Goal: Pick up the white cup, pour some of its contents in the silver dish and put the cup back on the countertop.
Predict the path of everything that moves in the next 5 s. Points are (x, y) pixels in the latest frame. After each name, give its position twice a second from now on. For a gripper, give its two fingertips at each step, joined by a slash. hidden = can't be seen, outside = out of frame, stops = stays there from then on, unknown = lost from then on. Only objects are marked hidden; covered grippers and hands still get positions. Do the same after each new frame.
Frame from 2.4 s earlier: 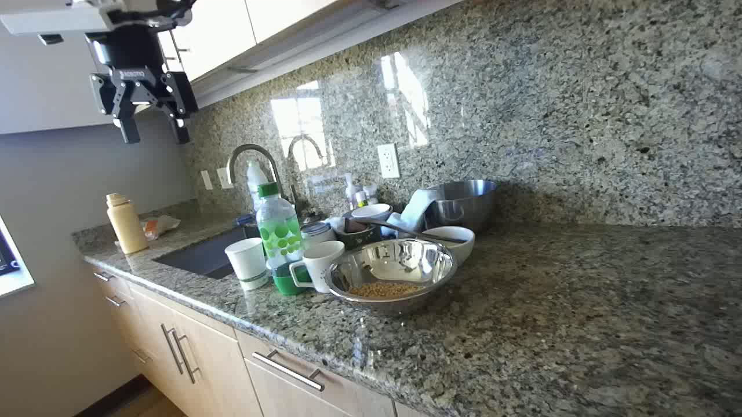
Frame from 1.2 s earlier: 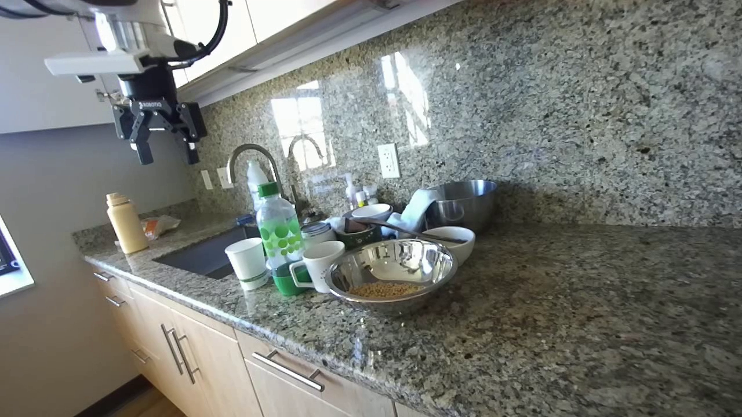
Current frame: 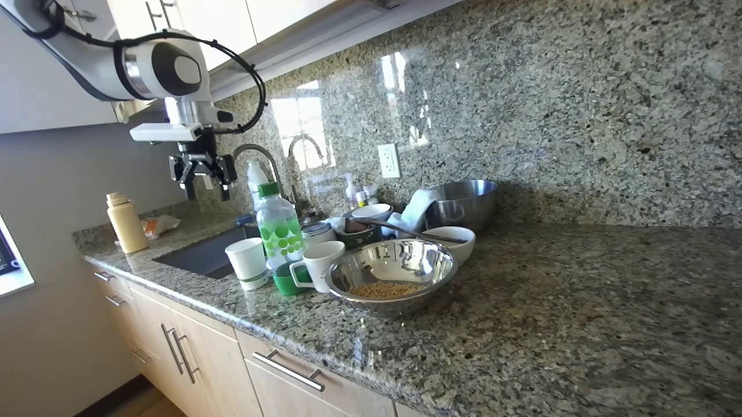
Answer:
white paper cup with green stripe: (248, 263) (248, 263) (248, 263) (248, 263) (248, 263) (248, 263) (248, 263) (248, 263) (250, 258) (247, 254) (235, 232)
gripper: (226, 198)/(194, 197) (232, 218)/(201, 216) (237, 235)/(207, 233) (237, 243)/(205, 244) (235, 249)/(203, 251) (238, 252)/(207, 255) (250, 260)/(220, 262) (249, 260)/(231, 262) (240, 252)/(239, 252) (239, 251)/(238, 251) (225, 225)/(224, 225)

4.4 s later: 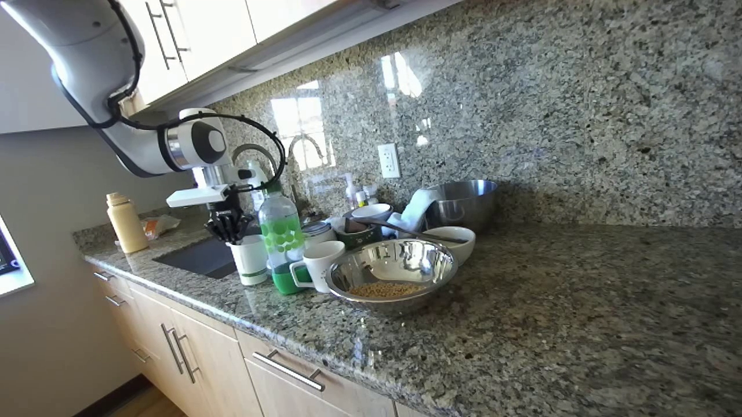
white paper cup with green stripe: (249, 258) (238, 236) (226, 189) (220, 135) (233, 140) (255, 170) (284, 219) (300, 230) (296, 209) (288, 194) (289, 195)
gripper: (239, 252)/(238, 252) (229, 233)/(228, 234) (214, 181)/(213, 181) (208, 124)/(207, 124) (217, 113)/(217, 113) (249, 157)/(248, 157) (280, 210)/(280, 210) (298, 218)/(298, 217) (296, 195)/(296, 194) (280, 182)/(279, 182) (283, 184)/(283, 184)

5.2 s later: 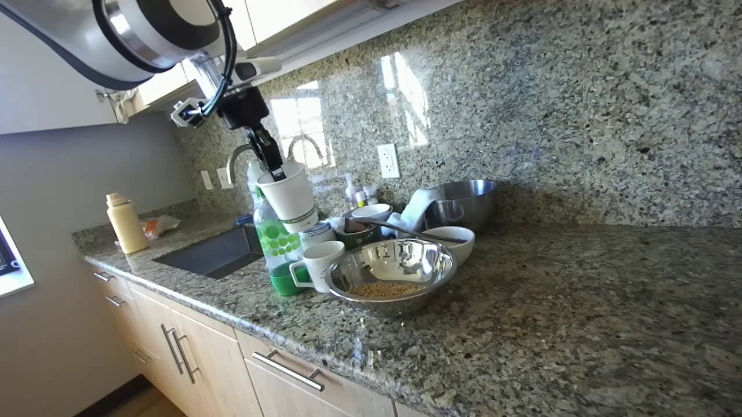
white paper cup with green stripe: (290, 196) (295, 199) (300, 202) (306, 207) (319, 214) (332, 222) (333, 228) (305, 223) (293, 217) (291, 215) (289, 211)
gripper: (285, 185)/(284, 184) (285, 185)/(285, 184) (287, 188)/(287, 188) (303, 191)/(303, 191) (326, 201)/(326, 200) (329, 210)/(329, 209) (329, 212)/(329, 212) (302, 205)/(302, 204) (291, 200)/(290, 199) (293, 197)/(292, 196) (296, 195)/(296, 194)

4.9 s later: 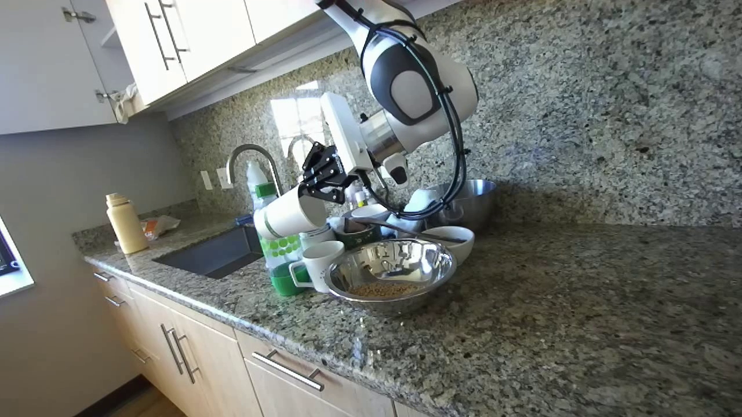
white paper cup with green stripe: (290, 213) (287, 203) (278, 197) (269, 190) (281, 183) (304, 179) (313, 180) (315, 174) (312, 173) (321, 188) (325, 208)
gripper: (295, 197)/(294, 196) (296, 186)/(295, 185) (277, 166)/(277, 165) (272, 170)/(272, 169) (295, 167)/(295, 166) (320, 162)/(320, 160) (326, 166)/(326, 165) (331, 160)/(331, 159) (326, 152)/(326, 151) (334, 175)/(334, 174) (337, 195)/(337, 194)

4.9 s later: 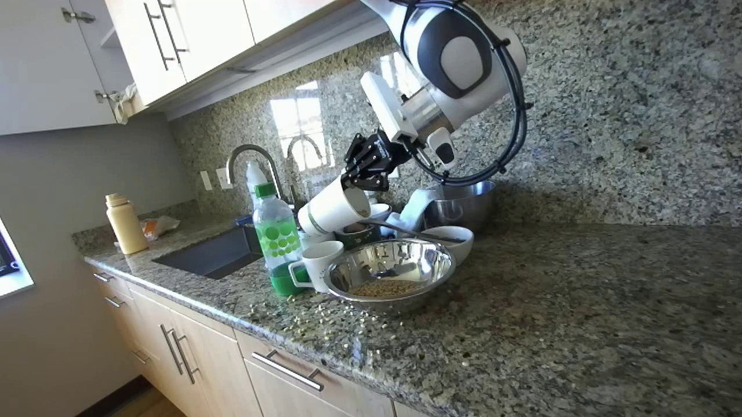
white paper cup with green stripe: (333, 207) (305, 210) (278, 213) (249, 216) (222, 218) (215, 218) (214, 214) (212, 211) (214, 213) (222, 228) (227, 242)
gripper: (338, 191)/(337, 190) (328, 200)/(328, 199) (287, 200)/(286, 200) (240, 203)/(239, 203) (209, 206)/(209, 206) (208, 209)/(207, 209) (209, 209)/(208, 209) (203, 206)/(203, 206) (203, 202)/(202, 202) (215, 222)/(214, 222) (218, 234)/(217, 234)

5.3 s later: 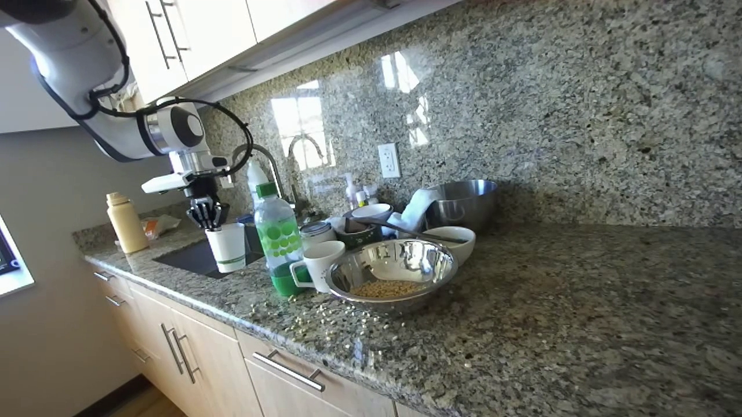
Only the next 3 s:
white paper cup with green stripe: (227, 247) (227, 255) (227, 262) stops
gripper: (219, 239)/(218, 240) (218, 247)/(217, 247) (219, 255)/(218, 255) (228, 253)/(214, 253) (221, 217)/(199, 219) (196, 159)/(178, 164) (175, 156)/(173, 160)

